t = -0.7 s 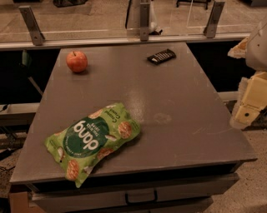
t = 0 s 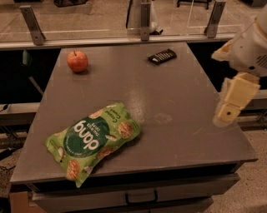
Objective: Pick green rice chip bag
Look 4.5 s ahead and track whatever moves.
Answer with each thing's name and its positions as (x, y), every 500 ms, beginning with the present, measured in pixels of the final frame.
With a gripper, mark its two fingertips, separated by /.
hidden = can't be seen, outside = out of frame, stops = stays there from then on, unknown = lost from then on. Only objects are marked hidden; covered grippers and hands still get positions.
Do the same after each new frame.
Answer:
green rice chip bag: (92, 140) (92, 140) (92, 140) (92, 140) (91, 141) (91, 142) (97, 139) (106, 130) (101, 100) (94, 75)
robot gripper: (219, 124)/(212, 57) (183, 131)/(179, 69) (148, 138)/(147, 81) (123, 142)/(123, 92) (117, 141)/(119, 103) (111, 139)/(114, 113) (114, 131)/(116, 117) (121, 118)/(122, 113) (121, 89)/(122, 84) (119, 64)/(120, 59)

